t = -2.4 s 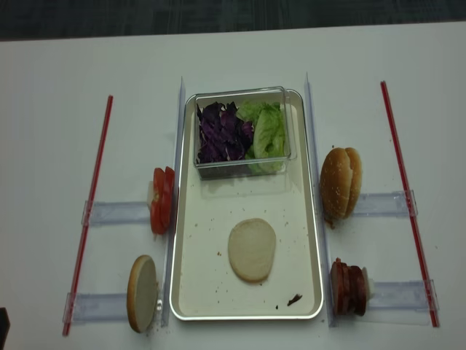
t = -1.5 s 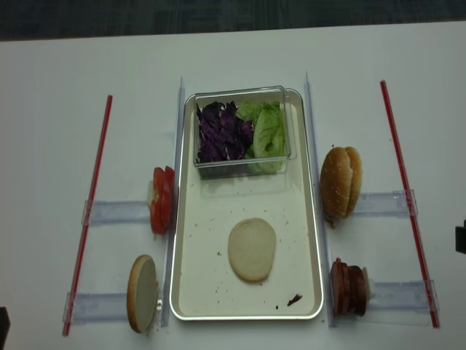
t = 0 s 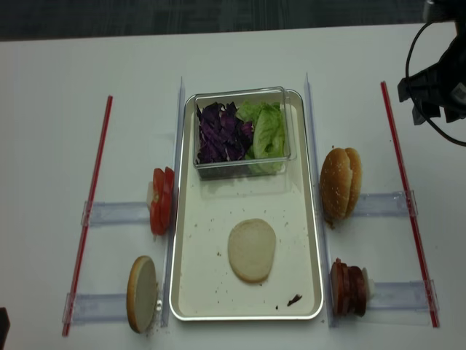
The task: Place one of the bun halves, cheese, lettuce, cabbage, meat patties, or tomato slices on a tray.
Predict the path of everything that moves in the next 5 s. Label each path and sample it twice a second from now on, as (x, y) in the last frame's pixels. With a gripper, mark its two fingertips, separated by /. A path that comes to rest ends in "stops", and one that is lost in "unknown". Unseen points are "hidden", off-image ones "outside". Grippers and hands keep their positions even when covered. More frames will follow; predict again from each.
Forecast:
black robot gripper: (416, 124)/(447, 122) (408, 111)/(438, 109) (403, 104)/(433, 102) (374, 105)/(404, 103) (326, 103)/(354, 102) (293, 108)/(321, 107) (270, 115)/(297, 114) (262, 126)/(290, 124) (254, 136)/(282, 134) (248, 145)/(276, 143) (249, 147)/(274, 145)

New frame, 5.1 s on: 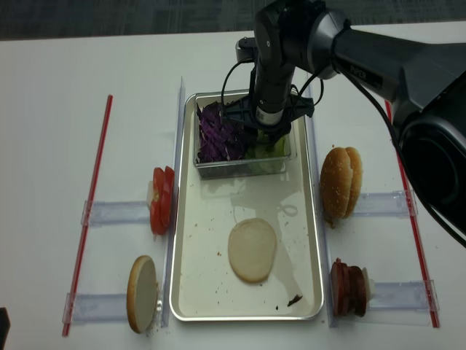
black robot gripper: (249, 147)/(274, 146) (255, 147)/(268, 147) (256, 149)/(267, 148) (253, 152)/(271, 151) (257, 153)/(267, 152) (251, 153)/(271, 151) (251, 153)/(272, 152) (255, 154)/(269, 153) (260, 155)/(264, 155) (260, 149)/(263, 149) (259, 139)/(263, 139)

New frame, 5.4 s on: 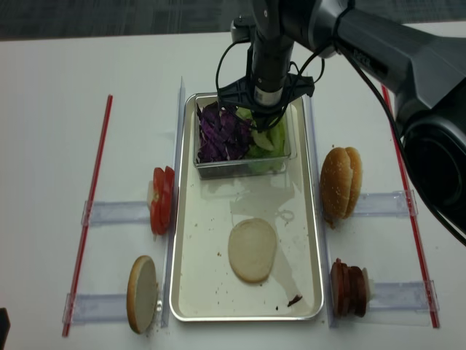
green lettuce leaf: (263, 133) (261, 127) (260, 120) (259, 112) (254, 108) (241, 121) (250, 134) (246, 182) (238, 208) (241, 219) (248, 230)
black robot gripper: (258, 132)/(262, 132) (257, 122)/(260, 122) (255, 110)/(259, 110) (255, 98)/(259, 98) (247, 94)/(251, 94) (232, 106)/(236, 106) (243, 122)/(247, 122) (236, 169)/(241, 169) (231, 195)/(235, 194) (235, 208)/(239, 208) (241, 222)/(245, 221)

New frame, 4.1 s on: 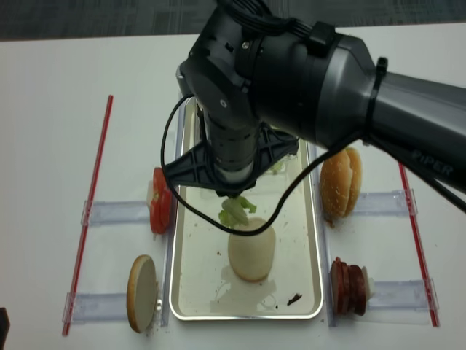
green lettuce leaf: (236, 211) (243, 222) (250, 232) (251, 233) (249, 239) (249, 242) (252, 248) stops
black robot gripper: (230, 198)/(234, 198) (236, 212)/(241, 211) (242, 225)/(247, 224) (244, 227)/(249, 226) (244, 235)/(248, 234) (245, 241)/(249, 240) (243, 247)/(253, 243) (242, 248)/(257, 242) (234, 236)/(255, 229) (219, 214)/(250, 206) (205, 192)/(246, 183)

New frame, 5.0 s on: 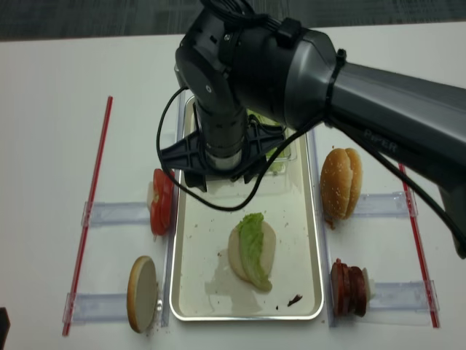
black robot gripper: (205, 192)/(246, 183) (209, 173)/(254, 166) (223, 150)/(268, 145) (273, 111)/(312, 108) (339, 75)/(378, 74) (379, 63)/(419, 64) (390, 62)/(430, 63) (397, 73)/(436, 74) (419, 110)/(459, 111) outside outside

